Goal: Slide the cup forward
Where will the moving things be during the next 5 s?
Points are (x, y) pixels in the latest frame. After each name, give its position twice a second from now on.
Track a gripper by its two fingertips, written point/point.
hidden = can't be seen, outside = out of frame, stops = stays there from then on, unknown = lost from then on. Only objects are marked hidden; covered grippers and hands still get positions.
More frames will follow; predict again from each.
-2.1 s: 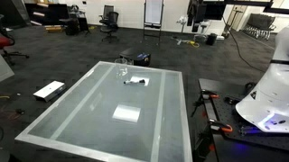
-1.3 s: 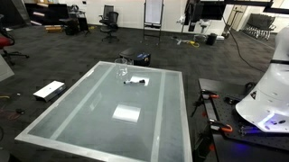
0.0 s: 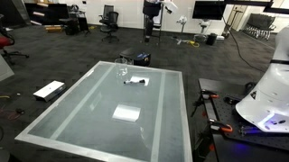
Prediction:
gripper: (145, 34)/(146, 42) (139, 41)/(142, 48) (138, 41)/(141, 49) (131, 46)/(133, 54) (123, 51)/(125, 58) (124, 57)/(125, 64) (124, 61)/(126, 68) (124, 62)/(125, 69) (124, 64)/(126, 71) (125, 68)/(126, 71) (125, 70)/(125, 70)

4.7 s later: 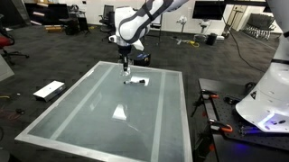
clear glass cup: (125, 68) (125, 68) (127, 68) (127, 68) (129, 69) (132, 70) (135, 70) (144, 72) (150, 73) (153, 74) (153, 74)
gripper: (125, 69)/(125, 71) (125, 69)/(125, 70) (126, 69)/(126, 70) (127, 70)/(127, 70) (126, 70)/(126, 70) (127, 70)/(127, 71) (133, 72)/(133, 72) (142, 74)/(142, 74) (149, 75)/(149, 75) (151, 75)/(151, 76) (152, 74)/(150, 77)

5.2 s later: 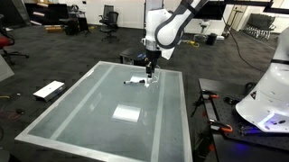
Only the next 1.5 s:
gripper: (152, 72)/(150, 77) (154, 67)/(150, 74) (156, 62)/(152, 69) (153, 60)/(150, 68)

